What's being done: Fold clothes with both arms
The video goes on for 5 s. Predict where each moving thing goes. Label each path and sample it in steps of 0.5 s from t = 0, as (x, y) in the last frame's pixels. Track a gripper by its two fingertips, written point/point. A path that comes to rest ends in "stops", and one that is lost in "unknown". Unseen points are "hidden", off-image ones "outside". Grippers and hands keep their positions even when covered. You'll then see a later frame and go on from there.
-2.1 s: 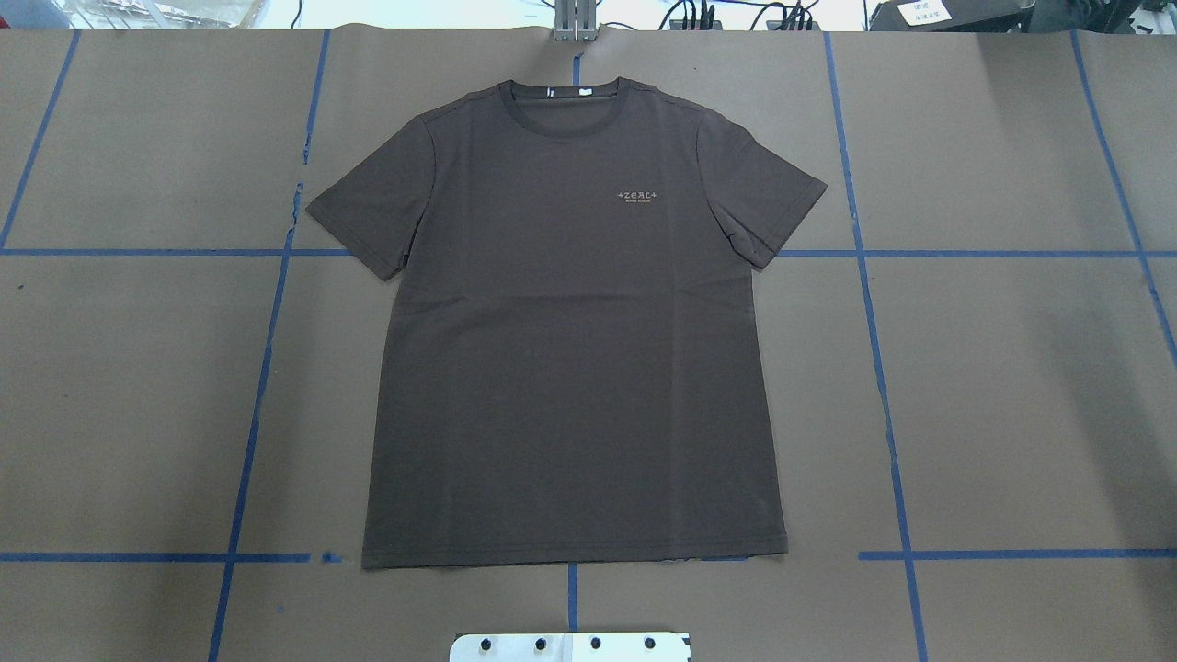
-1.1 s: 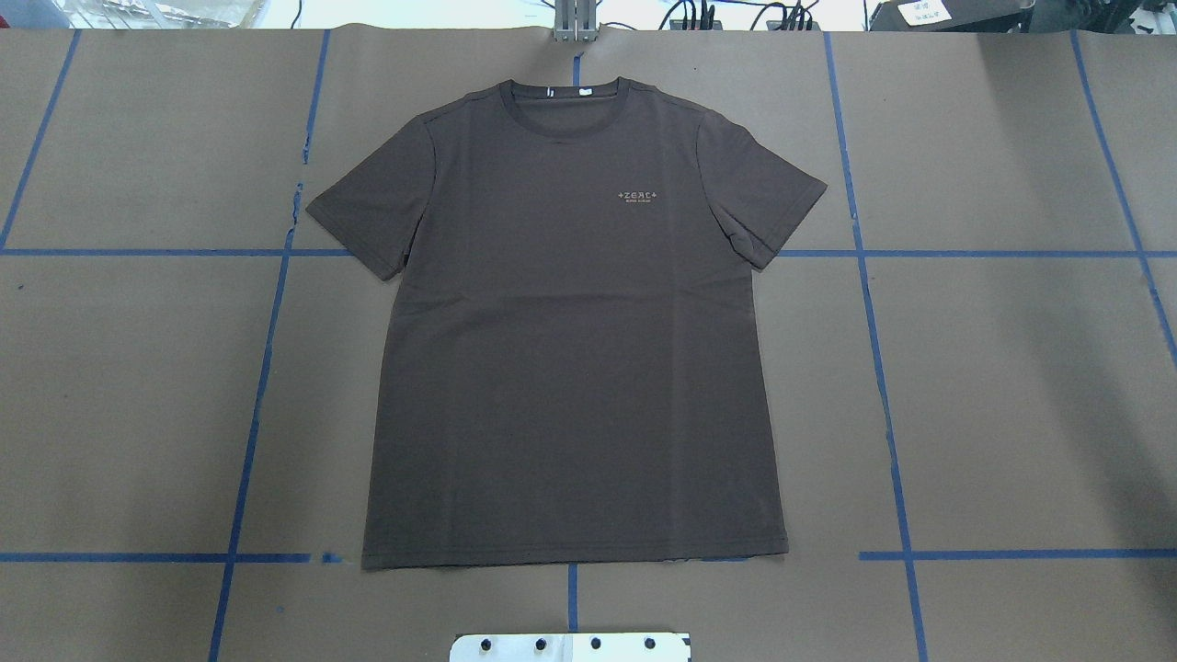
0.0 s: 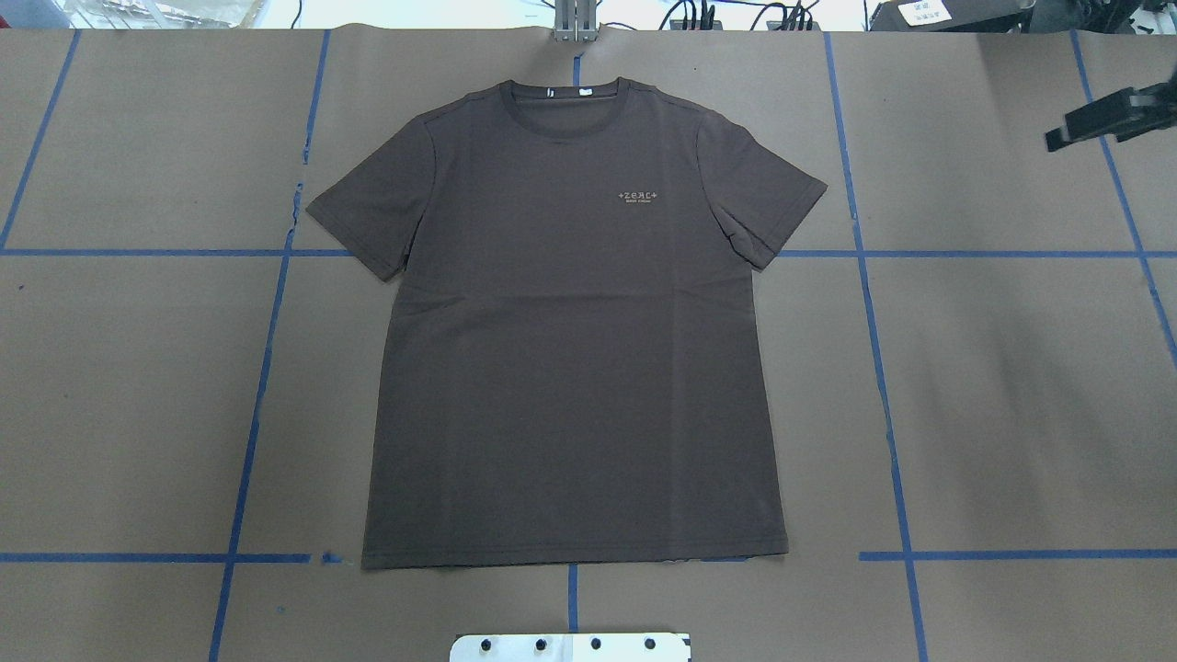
robot's right gripper: (1044, 143)/(1108, 134) (853, 147)/(902, 149) (803, 168)/(844, 170) (797, 173)/(834, 174) (798, 182)/(834, 183) (798, 185)/(833, 186) (808, 183)/(811, 183) (771, 158)/(773, 158) (694, 160)/(696, 160) (668, 167)/(685, 168) (651, 132)/(715, 134)

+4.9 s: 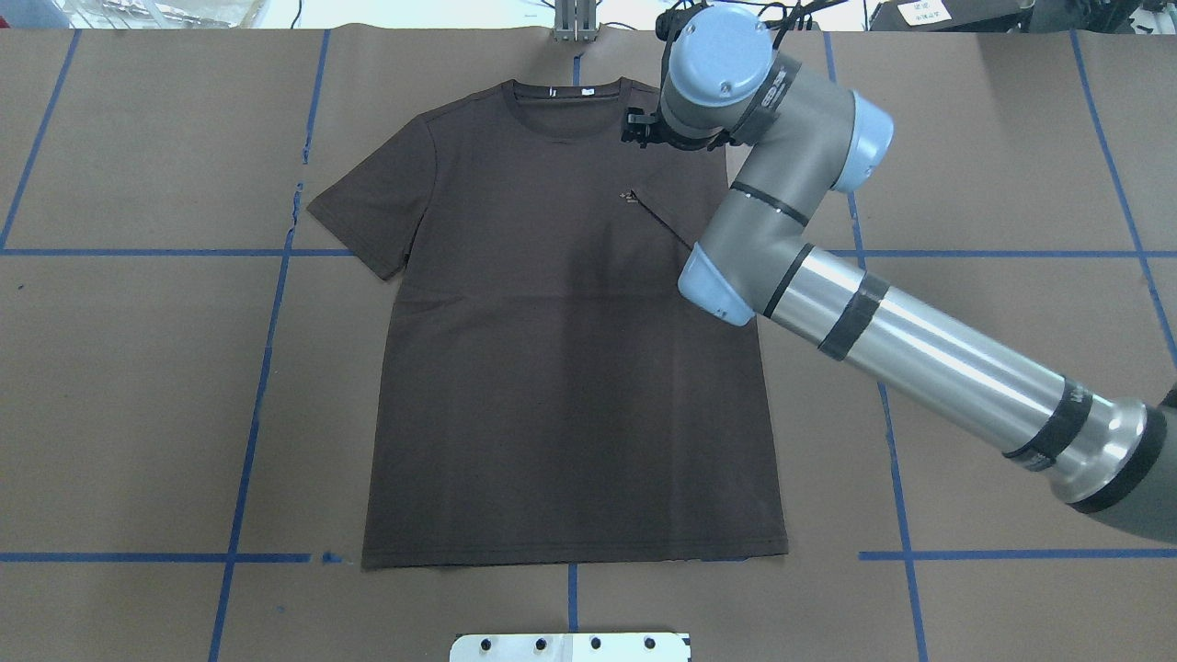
robot's left gripper: outside outside/(42, 138) (156, 145)/(194, 144) (283, 168)/(305, 163) (299, 174)/(319, 169) (303, 182)/(324, 177) (304, 185)/(325, 182) (304, 193)/(327, 190) stops
robot's right gripper: (648, 140)/(708, 142) (733, 99)/(805, 95) (824, 95)/(896, 86) (843, 98)/(914, 89) (844, 100)/(915, 90) (844, 101)/(916, 92) (847, 104)/(918, 95) (850, 106)/(922, 96) stops

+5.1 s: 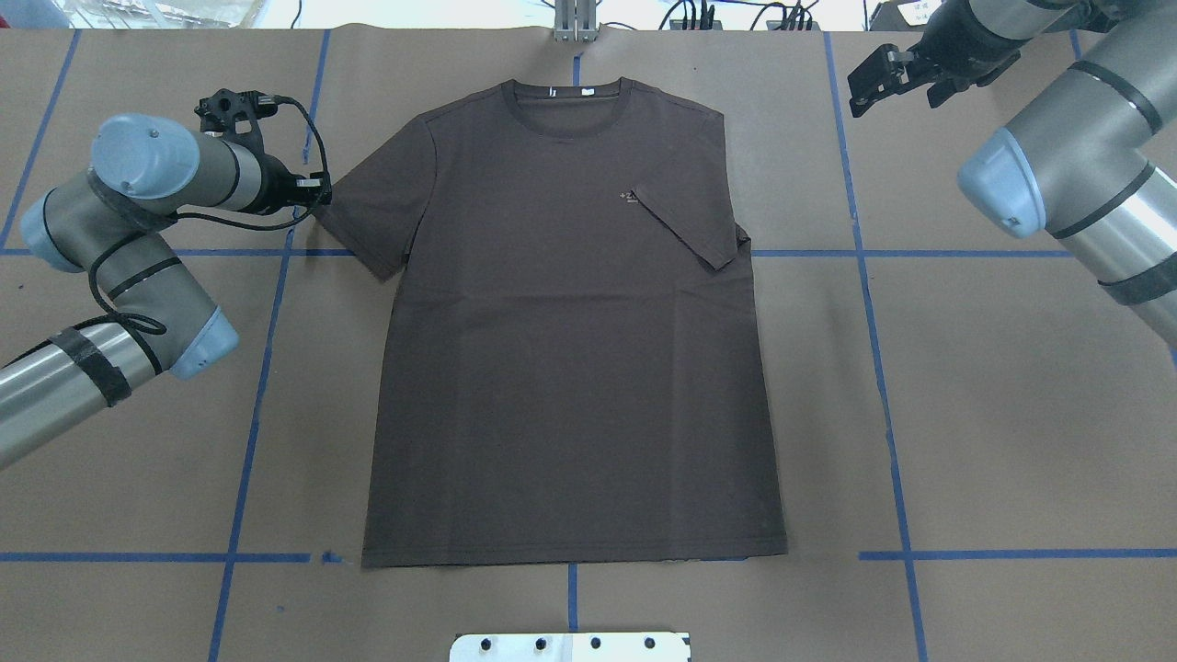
robot's left gripper: (309, 200)/(331, 198) (323, 200)/(324, 200) (316, 201)/(325, 201) (303, 204)/(329, 204) (304, 204)/(327, 205) (317, 204)/(318, 204) (332, 195)/(332, 195) (404, 193)/(405, 193) (454, 180)/(454, 180) (482, 184)/(483, 184) (481, 208)/(525, 200)

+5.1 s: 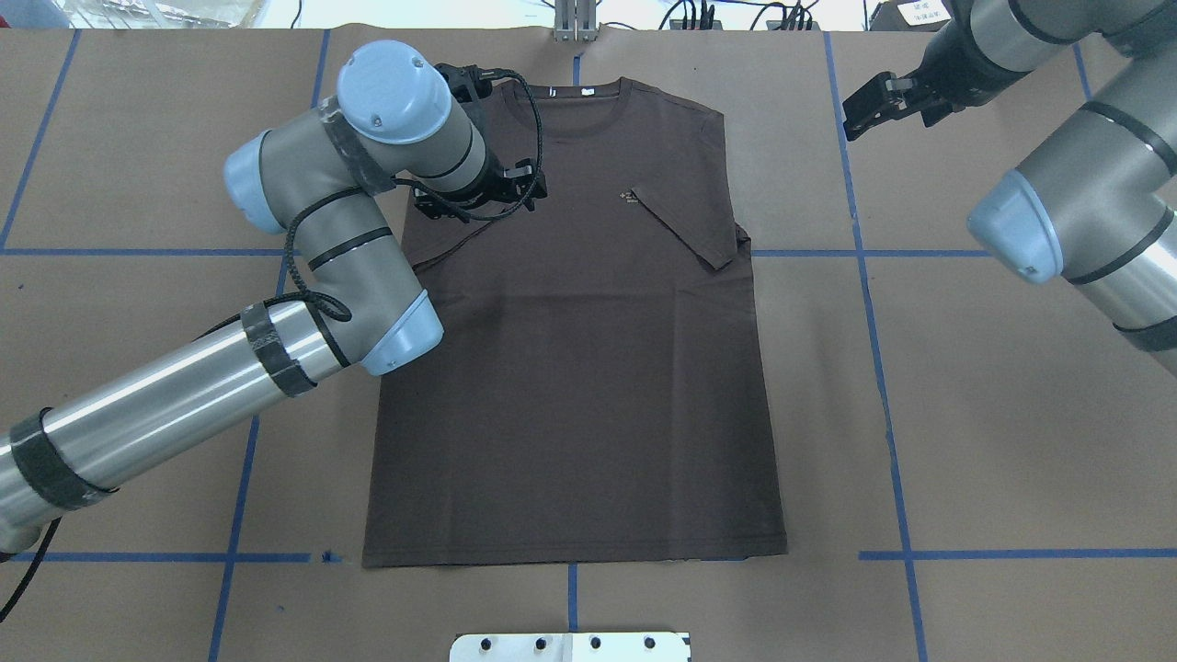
robot's left gripper: (476, 213)/(527, 204) (454, 230)/(520, 219) (454, 256)/(523, 257) (443, 356)/(513, 359) (419, 462)/(482, 459) (383, 500)/(436, 498) (365, 535)/(417, 533) (369, 563)/(418, 560) (368, 564)/(416, 560) (355, 564)/(403, 561) (360, 564)/(401, 561)
robot's right gripper: (848, 133)/(920, 120) (810, 159)/(880, 142) (796, 199)/(869, 194) (756, 321)/(828, 332) (744, 430)/(807, 442) (743, 443)/(810, 454) stops

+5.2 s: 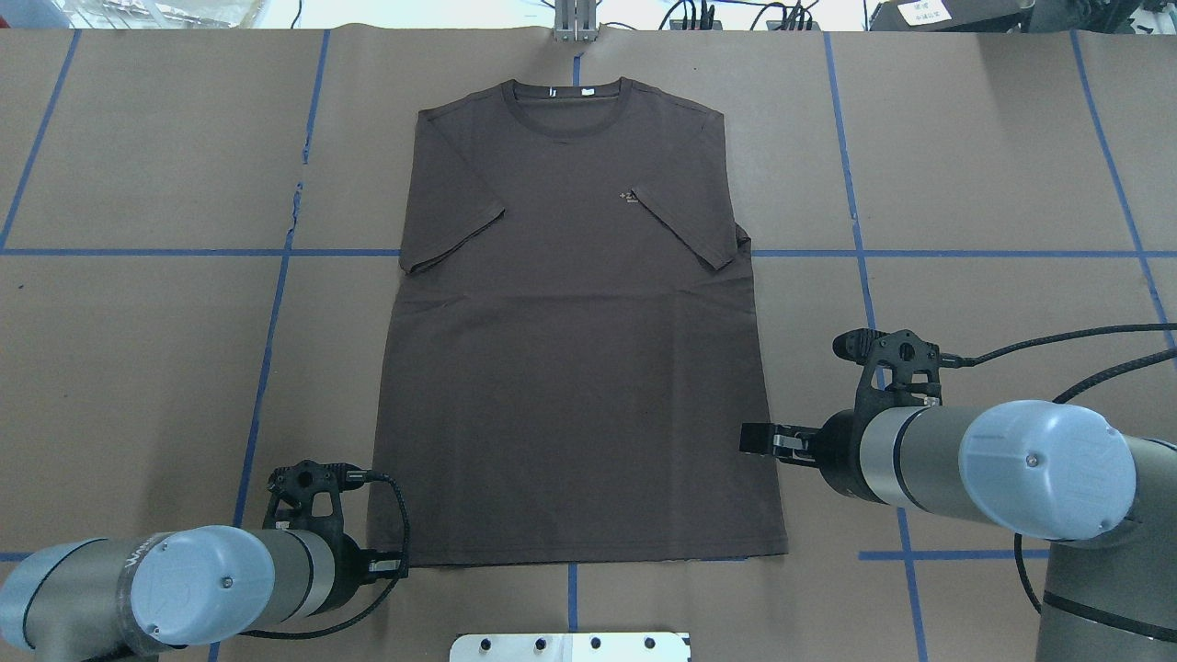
dark brown T-shirt: (574, 333) (574, 333) (574, 333) (574, 333) (574, 333) (574, 333) (574, 333) (574, 333) (574, 333) (575, 339) (582, 367)
robot's left gripper: (366, 564)/(397, 562) (384, 559)/(385, 559) (390, 558)/(392, 558) stops
robot's right gripper: (748, 440)/(815, 452) (753, 443)/(820, 455) (752, 484)/(796, 497) (752, 518)/(792, 532) (758, 520)/(798, 534) (762, 521)/(801, 535) (763, 523)/(796, 534) (764, 528)/(793, 538) (765, 533)/(792, 541) (779, 534)/(781, 534) (786, 534)/(788, 534)

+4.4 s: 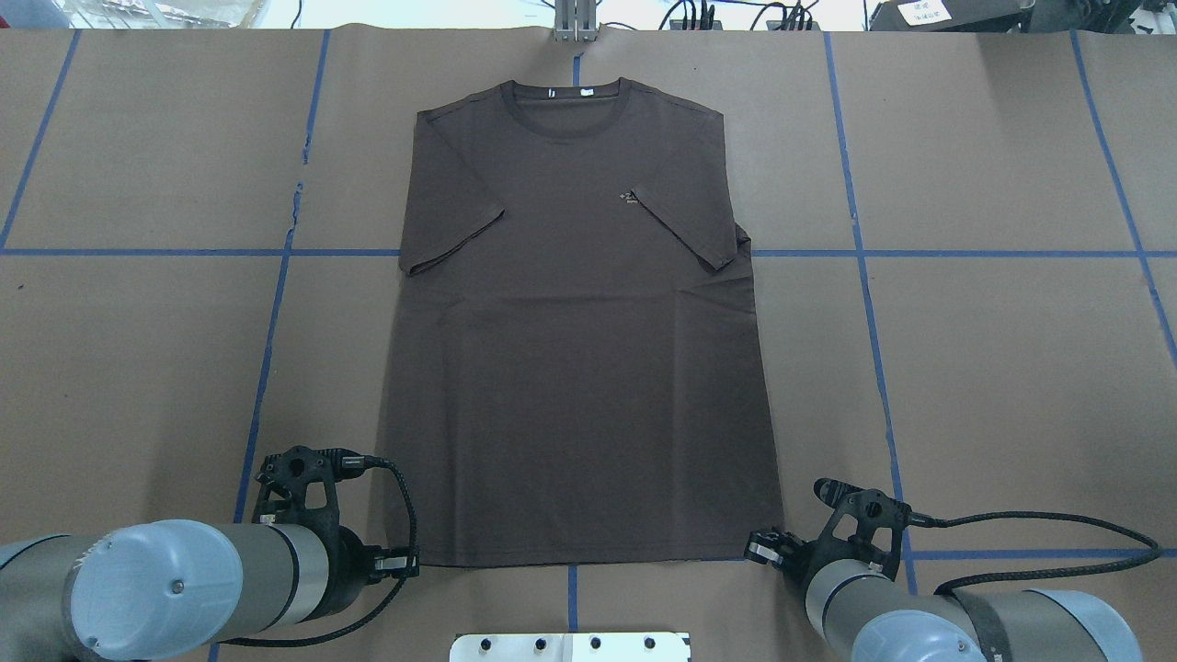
dark brown T-shirt: (574, 333) (580, 360) (587, 388) (589, 381) (580, 309) (576, 294) stops
robot's left gripper: (399, 559)/(400, 559) (400, 560)/(402, 559) (357, 594)/(359, 594) (344, 496)/(346, 496) (358, 295)/(360, 295) (376, 204)/(378, 204) (389, 185)/(390, 185) (397, 185)/(399, 185) (386, 184)/(408, 188) (333, 228)/(397, 244) (351, 341)/(413, 350)
robot's right gripper: (778, 535)/(780, 536) (781, 530)/(783, 530) (840, 569)/(842, 570) (841, 505)/(843, 506) (796, 336)/(798, 337) (777, 232)/(779, 233) (768, 206)/(770, 206) (758, 206)/(759, 206) (754, 207)/(767, 211) (725, 199)/(790, 209) (721, 197)/(789, 208)

